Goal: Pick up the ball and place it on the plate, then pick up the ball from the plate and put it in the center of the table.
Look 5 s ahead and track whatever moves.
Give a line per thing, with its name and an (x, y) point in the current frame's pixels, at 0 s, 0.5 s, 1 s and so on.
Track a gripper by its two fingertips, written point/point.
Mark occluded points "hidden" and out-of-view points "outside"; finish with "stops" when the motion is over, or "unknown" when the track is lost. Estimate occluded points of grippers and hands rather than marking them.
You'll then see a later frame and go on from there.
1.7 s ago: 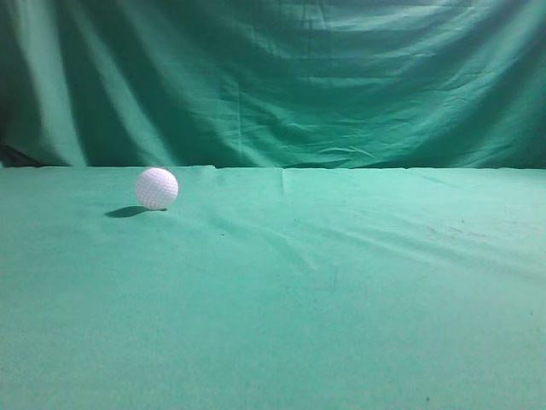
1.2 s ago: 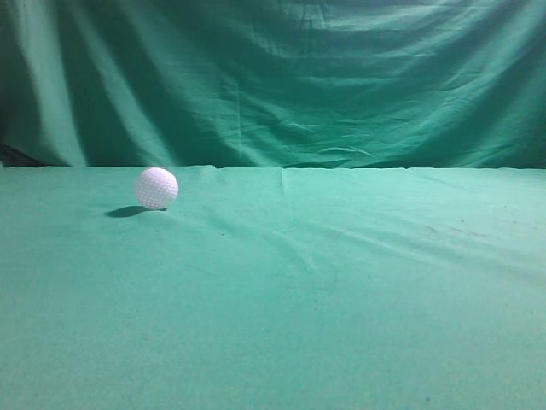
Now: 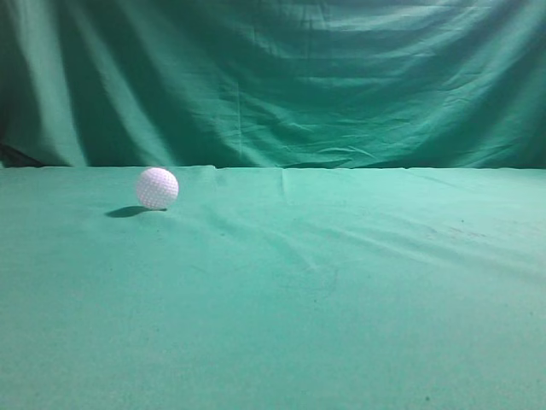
white dimpled ball: (157, 188) (157, 188) (157, 188) (157, 188) (157, 188) (157, 188) (157, 188) (157, 179) (118, 51) hidden hidden
left gripper: outside outside outside outside (149, 133)/(160, 133) (127, 177)/(178, 182) (134, 193)/(180, 199) (143, 193)/(179, 197) (103, 71)/(145, 67) outside outside

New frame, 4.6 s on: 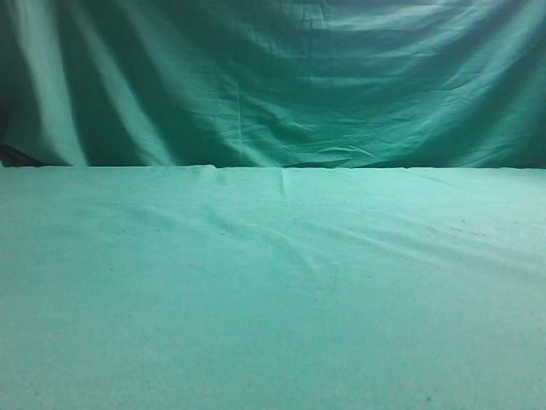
white dimpled ball: hidden hidden hidden hidden (3, 231) (122, 259) (232, 281) (261, 286) (291, 291) (297, 291) (296, 290)

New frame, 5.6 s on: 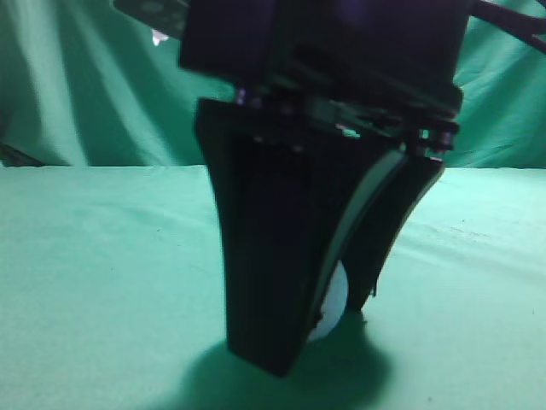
white dimpled ball: (294, 289) (250, 161) (246, 18) (228, 88) (209, 167) (197, 188) stops
right gripper: (260, 364)/(355, 310) (219, 195)/(294, 196) (218, 25)/(269, 42) (201, 100)/(255, 108) (182, 185)/(241, 184) (161, 161)/(240, 161) outside outside outside outside outside

